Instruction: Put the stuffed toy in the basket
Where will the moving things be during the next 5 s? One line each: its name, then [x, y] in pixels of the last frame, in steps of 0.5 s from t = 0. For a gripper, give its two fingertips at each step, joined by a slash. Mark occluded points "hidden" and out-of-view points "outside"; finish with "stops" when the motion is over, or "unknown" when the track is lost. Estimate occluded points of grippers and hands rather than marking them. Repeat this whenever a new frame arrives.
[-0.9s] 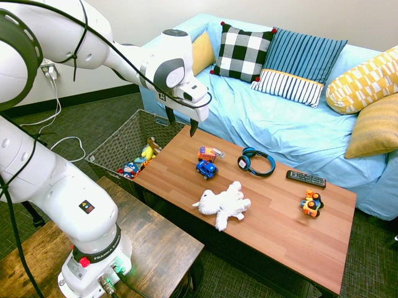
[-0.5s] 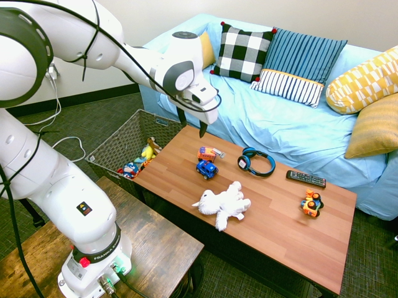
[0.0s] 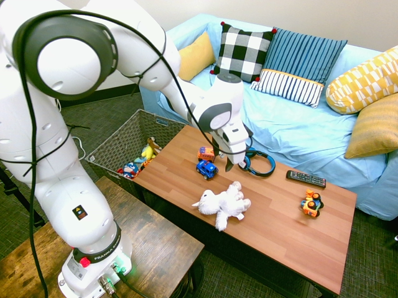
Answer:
white stuffed unicorn: [224, 204] [224, 204] [224, 205] [224, 205] [223, 206] [223, 203] [211, 164] [159, 105] [138, 112] [139, 130] [136, 134]
gripper: [227, 167]/[217, 153] [227, 197]/[220, 181] [221, 214]/[216, 198] [221, 214]/[215, 198] [218, 209]/[215, 200] [218, 203]/[217, 201] [205, 159]/[204, 158] [151, 101]/[150, 100] [133, 111]/[132, 111] [134, 131]/[133, 131] [131, 129]/[129, 129]

